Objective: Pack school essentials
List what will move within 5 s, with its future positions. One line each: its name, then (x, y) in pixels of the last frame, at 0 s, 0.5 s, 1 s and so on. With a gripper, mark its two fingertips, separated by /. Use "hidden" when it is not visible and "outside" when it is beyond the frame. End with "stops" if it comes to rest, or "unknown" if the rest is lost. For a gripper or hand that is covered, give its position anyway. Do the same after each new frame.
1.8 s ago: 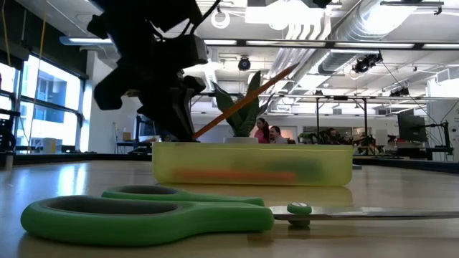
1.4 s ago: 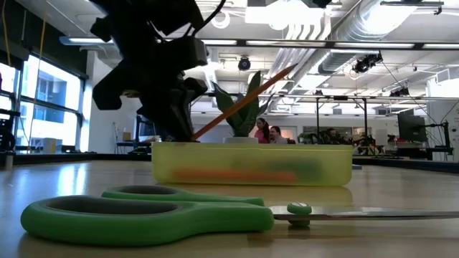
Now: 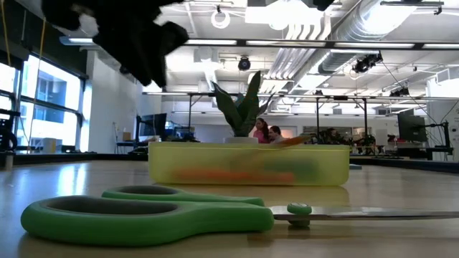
orange pencil with pink eraser: (241, 153) (241, 153) (241, 153) (241, 153) (241, 153) (240, 154) (240, 156) (238, 150) (237, 141) (235, 133) (224, 136)
translucent yellow-green pencil box: (249, 164) (249, 164) (249, 164) (249, 164) (249, 164) (249, 164) (247, 164) (241, 164) (236, 164) (230, 164) (230, 164)
robot's left gripper: (160, 85)/(149, 84) (121, 84)/(107, 80) (109, 102)/(95, 98) (108, 79)/(94, 74) (111, 75)/(97, 69) stops
robot's right gripper: (317, 6)/(321, 10) (298, 4)/(300, 12) (282, 36)/(288, 49) (261, 95)/(267, 102) (239, 141)/(250, 141) (249, 161)/(256, 159) (254, 159)/(254, 159) (254, 147)/(254, 147) (256, 133)/(256, 133) (249, 135)/(250, 135) (235, 135)/(235, 135)

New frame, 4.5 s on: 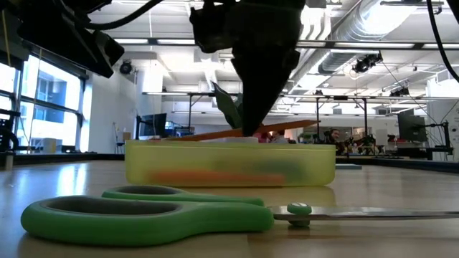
orange pencil with pink eraser: (235, 133) (224, 136) (223, 143) (224, 147) (226, 151) (231, 159) (232, 163) stops
robot's right gripper: (249, 135)/(250, 135) (235, 135)/(235, 135) (239, 146)/(239, 146) (236, 148)/(242, 145) (234, 147)/(238, 147) (260, 151)/(262, 148) (262, 135)/(264, 134) (301, 101)/(298, 98) (337, 86)/(334, 83) (406, 126)/(389, 126) (333, 106)/(320, 119)

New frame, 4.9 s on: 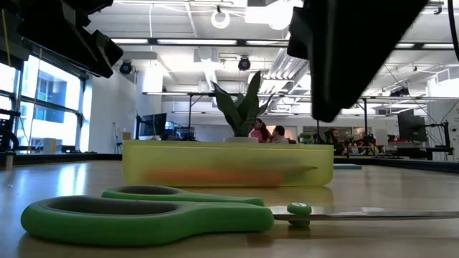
green-handled scissors: (219, 214) (219, 214) (219, 214) (225, 210) (231, 206) (233, 200) (229, 190) (217, 181) (199, 164) (198, 168) (192, 175)
robot's right gripper: (340, 108)/(327, 120) (370, 160)/(343, 159) (391, 209)/(358, 196) (394, 255)/(356, 230) (371, 249)/(357, 234) (365, 240)/(364, 238) (378, 246)/(378, 246) (372, 216)/(371, 216) (411, 220)/(411, 220) (432, 229)/(431, 229) outside/(442, 235)

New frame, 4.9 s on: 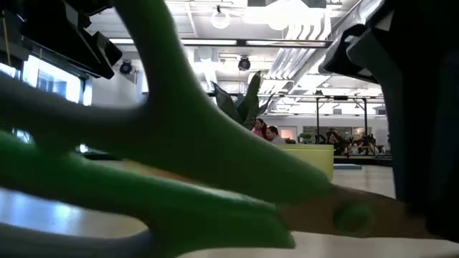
green-handled scissors: (190, 176) (197, 174) (220, 165) (224, 163) (225, 163) (227, 165) (215, 105) (208, 63) (215, 64) (220, 109) (225, 125)
robot's right gripper: outside/(446, 237) (396, 222)/(386, 215) (374, 209)/(374, 209) (378, 227)/(376, 225) (374, 241)/(365, 232) (366, 235)/(366, 234) (324, 155)/(324, 155) (277, 92)/(277, 92) (274, 96)/(274, 96) (285, 130)/(285, 130) (278, 137)/(278, 137)

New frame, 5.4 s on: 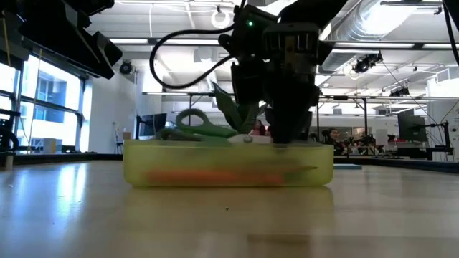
green-handled scissors: (228, 138) (228, 147) (228, 152) stops
robot's right gripper: (279, 149)/(279, 149) (273, 150)/(273, 151) (285, 151)/(286, 158) (264, 121)/(265, 128) (197, 111)/(201, 114) (190, 124)/(193, 126) (188, 134)/(192, 137) (185, 129)/(189, 131) (185, 136)/(188, 140) (186, 137)/(189, 140) (195, 118)/(198, 120)

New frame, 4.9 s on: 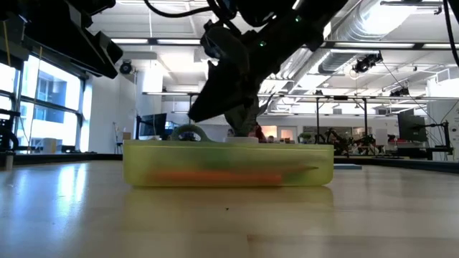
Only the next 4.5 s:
robot's left gripper: (116, 76)/(105, 69) (116, 76)/(105, 69) (117, 80)/(107, 72) (135, 60)/(128, 36) outside outside outside outside outside outside
robot's right gripper: (191, 118)/(194, 120) (222, 116)/(225, 117) (232, 77)/(234, 81) (246, 43)/(248, 48) (255, 45)/(257, 50) (258, 48)/(260, 53) (260, 51)/(262, 55) (269, 58)/(271, 63) stops

